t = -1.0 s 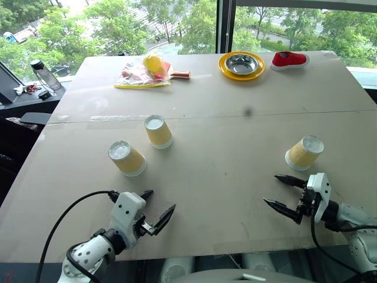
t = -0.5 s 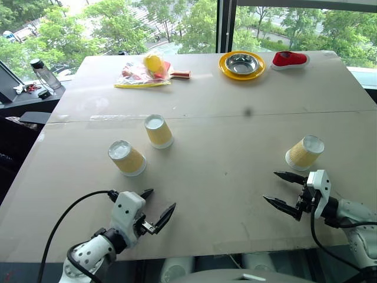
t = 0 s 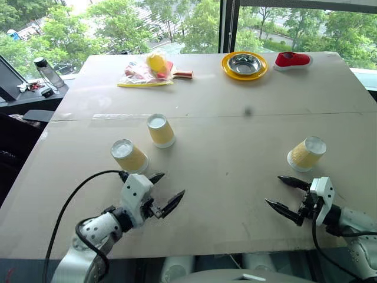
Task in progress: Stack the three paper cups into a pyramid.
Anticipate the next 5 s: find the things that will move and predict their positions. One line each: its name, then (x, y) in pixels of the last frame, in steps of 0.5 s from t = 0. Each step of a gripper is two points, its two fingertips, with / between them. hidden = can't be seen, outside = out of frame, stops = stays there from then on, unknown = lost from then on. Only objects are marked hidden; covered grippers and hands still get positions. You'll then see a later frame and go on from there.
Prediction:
yellow paper cup: (304, 153) (304, 153) (302, 152) (287, 147) (242, 131) stops
yellow paper cup: (157, 131) (157, 131) (157, 131) (157, 131) (157, 131) (157, 131) (157, 131) (157, 131) (158, 131) (164, 129) (204, 126)
left gripper: (165, 173)/(185, 190) (198, 153)/(209, 182) (196, 153)/(209, 183) (186, 157)/(202, 181) (158, 155)/(180, 173) (145, 136)/(171, 146) (143, 129)/(171, 136) (141, 123)/(170, 125) (145, 120)/(171, 120) (153, 117)/(171, 119) (193, 114)/(214, 121)
right gripper: (277, 176)/(265, 199) (322, 149)/(295, 160) (319, 142)/(295, 149) (301, 134)/(280, 139) (252, 116)/(234, 126) (252, 119)/(236, 136) (259, 123)/(244, 144) (266, 128)/(253, 153) (271, 130)/(259, 158) (273, 134)/(262, 162) (278, 139)/(265, 165)

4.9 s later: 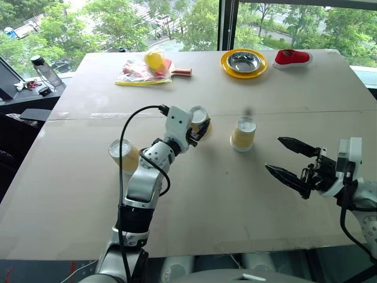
yellow paper cup: (200, 124) (217, 134) stops
yellow paper cup: (126, 158) (126, 158) (126, 158) (126, 158) (126, 158) (126, 158) (125, 157) (135, 138) (196, 111) (228, 103) (234, 107)
left gripper: (190, 113)/(210, 119) (209, 120)/(227, 129) (208, 119)/(227, 132) (195, 116)/(217, 130) (150, 133)/(178, 140) (105, 150)/(140, 150) (102, 151)/(132, 150) (116, 130)/(141, 131) (184, 94)/(202, 107) (220, 84)/(235, 100) (228, 87)/(241, 104)
right gripper: (277, 139)/(265, 165) (280, 140)/(266, 165) (280, 138)/(266, 162) (278, 136)/(264, 161) (266, 136)/(257, 165) (253, 137)/(249, 168) (250, 138)/(246, 170) (254, 135)/(248, 166) (274, 132)/(260, 156) (287, 140)/(268, 162) (290, 141)/(271, 163)

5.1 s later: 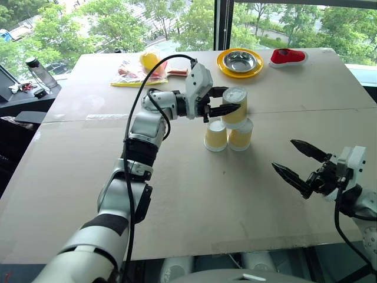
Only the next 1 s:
left gripper: (229, 88)/(241, 106) (228, 88)/(239, 113) (192, 106)/(207, 130)
right gripper: (290, 140)/(272, 163) (289, 139)/(272, 162) (286, 149)/(270, 170)

